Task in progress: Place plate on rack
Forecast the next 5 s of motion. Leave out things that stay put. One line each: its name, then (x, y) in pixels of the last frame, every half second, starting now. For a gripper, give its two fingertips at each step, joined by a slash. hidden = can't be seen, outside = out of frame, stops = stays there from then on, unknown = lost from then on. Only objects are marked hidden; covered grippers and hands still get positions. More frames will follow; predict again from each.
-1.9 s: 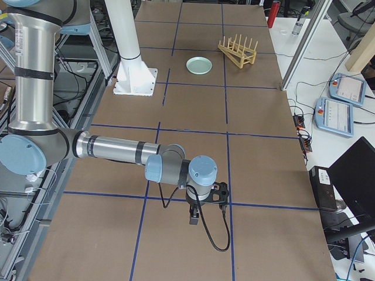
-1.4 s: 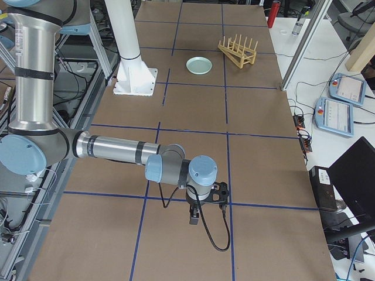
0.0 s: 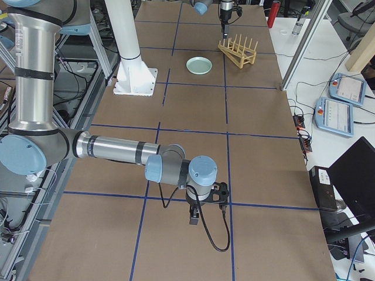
pale green plate: (199, 66) (199, 66) (199, 66) (199, 66) (199, 66) (199, 66) (199, 65) (200, 65) (202, 63) (217, 42) (231, 31)
robot's left gripper: (222, 36)/(223, 41) (215, 56)/(219, 63) (205, 64)/(209, 73) (204, 66)/(208, 75) (206, 66)/(210, 75) (207, 68)/(210, 76) (205, 71)/(207, 76) (203, 73)/(204, 75) (206, 70)/(206, 70) (221, 46)/(221, 46) (236, 20)/(237, 20)

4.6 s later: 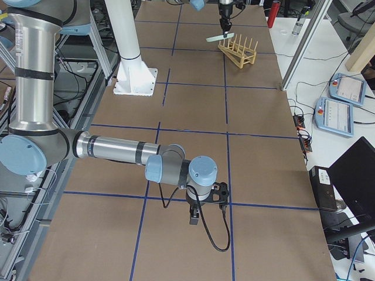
pale green plate: (220, 37) (233, 30) (246, 23) (257, 17) (261, 15) (258, 21) (255, 26) (251, 30) (249, 34) (247, 37) (248, 42)
robot's left gripper: (224, 40)/(224, 41) (239, 18)/(239, 18) (253, 15)/(253, 14) (260, 10)/(261, 9) (263, 8)/(263, 8) (259, 17)/(259, 17) (255, 22)/(255, 22) (253, 22)/(253, 22) (250, 25)/(250, 25) (248, 31)/(248, 30) (248, 31)/(249, 30)

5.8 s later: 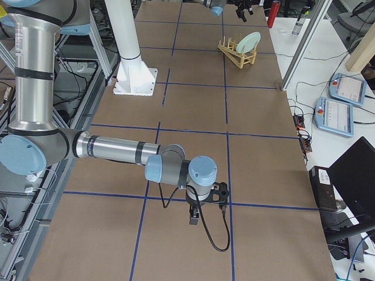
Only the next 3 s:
robot's left gripper: (244, 24)/(250, 18) (236, 20)/(238, 21) (230, 8)/(229, 13) outside/(218, 4) outside/(217, 1) outside outside

